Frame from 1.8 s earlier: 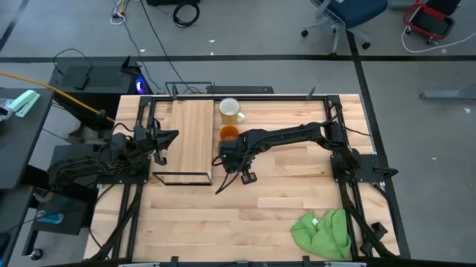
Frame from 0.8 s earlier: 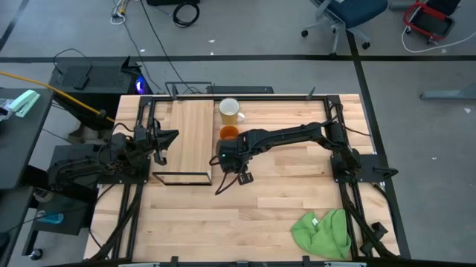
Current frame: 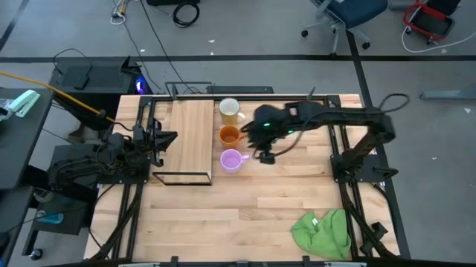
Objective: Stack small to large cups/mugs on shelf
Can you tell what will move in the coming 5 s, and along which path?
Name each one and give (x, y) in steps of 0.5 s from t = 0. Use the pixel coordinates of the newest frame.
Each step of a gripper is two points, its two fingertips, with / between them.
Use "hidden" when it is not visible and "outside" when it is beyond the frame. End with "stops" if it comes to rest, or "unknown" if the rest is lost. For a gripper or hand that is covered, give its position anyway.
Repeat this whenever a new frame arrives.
robot's left gripper: (177, 133)/(177, 134) (176, 132)/(176, 134) (175, 127)/(175, 129) (200, 131)/(200, 131) (215, 142)/(216, 142) (219, 152)/(219, 152) (219, 154)/(221, 154) (220, 155)/(224, 156) (223, 156)/(226, 157) (223, 157)/(227, 158) (226, 160)/(227, 160)
robot's right gripper: (249, 149)/(248, 144) (275, 143)/(275, 139) (279, 147)/(280, 143) (280, 148)/(281, 145) (288, 153)/(289, 150) (295, 151)/(297, 148) stops

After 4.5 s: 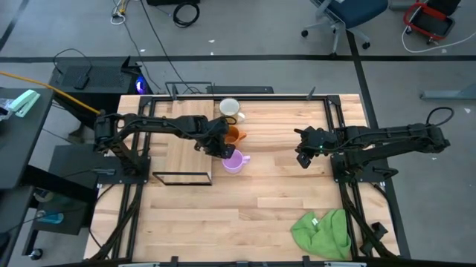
purple mug: (234, 161) (230, 155) (227, 149) (220, 145) (202, 146) (185, 152) (184, 160) stops
robot's left gripper: (223, 157)/(227, 158) (226, 160)/(227, 160) (232, 154)/(232, 154) (207, 135)/(207, 135) (188, 140)/(188, 140) (174, 146)/(174, 146) (175, 153)/(175, 153) stops

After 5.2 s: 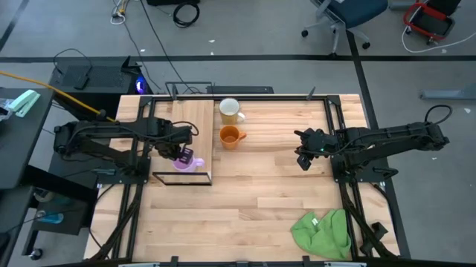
robot's left gripper: (175, 158)/(175, 158) (178, 157)/(179, 157) (177, 156)/(179, 157) (176, 155)/(180, 157) (184, 147)/(189, 148) (201, 117)/(205, 117) (214, 122)/(217, 122) (215, 127)/(217, 127) (216, 129)/(219, 129) (223, 119)/(226, 119) (216, 117)/(220, 119)

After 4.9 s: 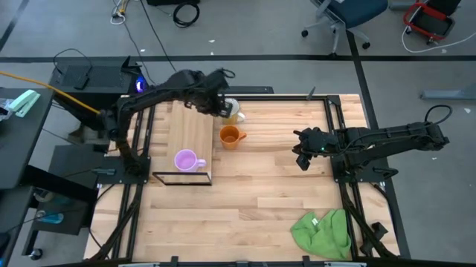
orange mug: (231, 137) (231, 137) (231, 137) (231, 137) (228, 137) (230, 139) (230, 141) (231, 131) (217, 122) (195, 126) (184, 131)
robot's left gripper: (214, 114)/(218, 115) (215, 130)/(218, 132) (219, 130)/(223, 132) (219, 128)/(223, 130) (216, 133)/(220, 135) (221, 134)/(225, 136) (221, 135)/(222, 136) (223, 125)/(223, 125) (210, 112)/(211, 113) (180, 122)/(181, 122) (174, 127)/(175, 127)

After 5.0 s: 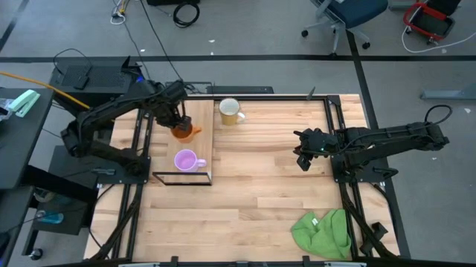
robot's left gripper: (174, 127)/(175, 127) (176, 125)/(177, 125) (178, 125)/(179, 126) (182, 128)/(182, 128) (183, 128)/(183, 128) (182, 128)/(183, 129) (179, 126)/(182, 128) (178, 121)/(182, 123) (202, 91)/(206, 93) (213, 84)/(216, 84) (216, 89)/(220, 90)

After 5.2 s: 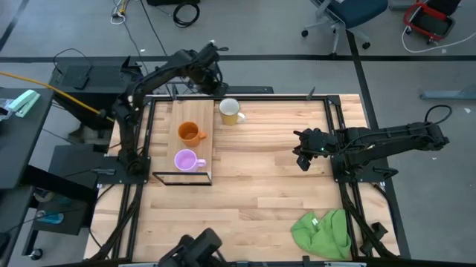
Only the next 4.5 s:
robot's left gripper: (215, 96)/(219, 97) (218, 97)/(221, 99) (219, 99)/(223, 101) (221, 99)/(224, 101) (221, 98)/(224, 100) (220, 100)/(223, 102) (221, 106)/(224, 108) (224, 101)/(227, 102) (223, 103)/(226, 105) (222, 105)/(223, 106)

